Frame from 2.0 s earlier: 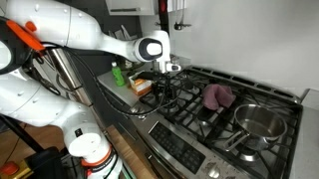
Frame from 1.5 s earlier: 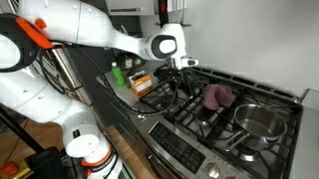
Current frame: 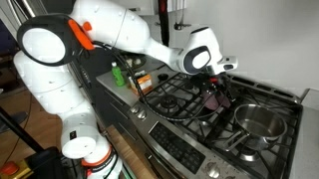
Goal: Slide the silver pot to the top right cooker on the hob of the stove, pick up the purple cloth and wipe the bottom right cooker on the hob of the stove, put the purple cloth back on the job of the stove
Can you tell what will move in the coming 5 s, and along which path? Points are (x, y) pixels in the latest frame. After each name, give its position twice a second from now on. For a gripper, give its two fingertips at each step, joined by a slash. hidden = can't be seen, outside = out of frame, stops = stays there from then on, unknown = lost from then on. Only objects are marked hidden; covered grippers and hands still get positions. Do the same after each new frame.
silver pot: (258, 127) (258, 127) (258, 127) (258, 127) (261, 126) (266, 122) (268, 115) (269, 109) (269, 106) stops
gripper: (233, 104)/(220, 97) (246, 103)/(233, 94) (253, 111)/(240, 100) (252, 116)/(243, 107) (250, 113)/(248, 111) (250, 109)/(249, 108) (250, 104)/(249, 103) (251, 99)/(250, 98) (250, 97)/(249, 97) (251, 96)/(250, 96) (254, 97)/(243, 94)

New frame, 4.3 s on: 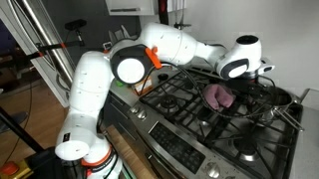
purple cloth: (218, 96) (218, 96) (218, 96) (218, 96) (218, 96) (218, 96) (218, 96) (220, 98) (229, 111) (238, 125) (256, 142)
gripper: (251, 96)/(250, 96) (253, 98)/(245, 96) (261, 88)/(243, 85) (257, 77)/(240, 73) (231, 83)/(220, 76) (211, 92)/(205, 83) (216, 97)/(210, 89) (217, 97)/(215, 95) (222, 101)/(221, 100) (246, 119)/(243, 118) (256, 134)/(253, 132)

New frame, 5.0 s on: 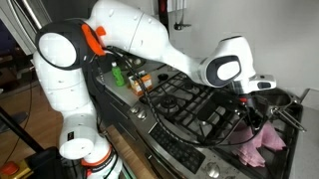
purple cloth: (256, 142) (238, 131) (224, 122) (243, 131) (270, 138) (255, 133) (240, 127) (238, 128) (275, 144) (276, 147) (255, 138)
gripper: (256, 134)/(253, 132) (226, 127)/(224, 125) (217, 111)/(216, 109) (247, 123)/(244, 121) (281, 129)/(278, 127) (245, 123)/(243, 121) (219, 107)/(217, 105) (242, 119)/(240, 117) (280, 133)/(276, 131) (269, 138)/(266, 136) (236, 123)/(234, 121)

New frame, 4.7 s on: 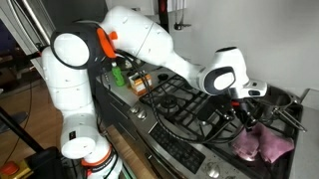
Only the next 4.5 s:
purple cloth: (262, 143) (249, 135) (235, 127) (253, 135) (277, 150) (252, 137) (229, 123) (215, 108) (209, 104) (203, 101)
gripper: (250, 132)/(248, 130) (226, 117)/(224, 115) (228, 115)/(227, 112) (263, 127)/(260, 125) (285, 139)/(282, 137) (243, 126)/(241, 123) (221, 111)/(220, 109) (213, 98)/(212, 96) (203, 87)/(201, 84) (213, 85)/(204, 76)

